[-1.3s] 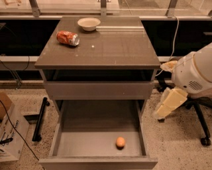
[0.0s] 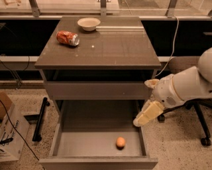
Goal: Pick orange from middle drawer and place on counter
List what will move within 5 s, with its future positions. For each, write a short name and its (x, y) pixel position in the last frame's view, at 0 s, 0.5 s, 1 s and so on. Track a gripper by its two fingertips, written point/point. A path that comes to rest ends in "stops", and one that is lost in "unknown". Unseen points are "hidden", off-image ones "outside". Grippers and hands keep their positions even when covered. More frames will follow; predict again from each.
robot gripper: (135, 124)/(145, 83) (131, 127)/(143, 90) (128, 131)/(140, 97) (126, 135)/(139, 102) (124, 140)/(137, 108) (123, 142)/(136, 112) (119, 143)/(133, 112) (115, 143)/(129, 113) (112, 143)/(126, 115) (110, 145)/(124, 119) (109, 147)/(125, 124)

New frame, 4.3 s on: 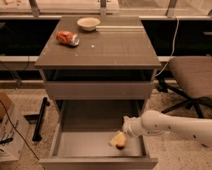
orange: (121, 142) (121, 142) (121, 142) (120, 141) (120, 137) (120, 134) (120, 120) (130, 105) (142, 94) (150, 87) (149, 83)
robot gripper: (110, 144)/(124, 117) (109, 147)/(124, 123) (111, 149)/(124, 129) (113, 148)/(123, 134) (115, 143)/(122, 131) (116, 138)/(122, 128) (116, 124)/(121, 114) (127, 111)/(130, 98) (140, 101)/(142, 86) (148, 95)/(150, 78) (147, 91)/(149, 74)

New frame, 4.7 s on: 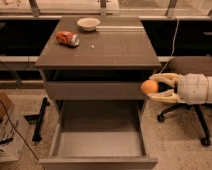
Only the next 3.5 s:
orange: (150, 87) (149, 81) (145, 72) (141, 62) (136, 52) (133, 46) (129, 45) (125, 45)
robot gripper: (148, 95)/(150, 78) (146, 89)/(149, 72) (143, 80)/(145, 63) (138, 69)/(139, 53) (134, 58)/(134, 44) (131, 52)/(131, 39) (127, 50)/(127, 38) (124, 50)/(123, 39)

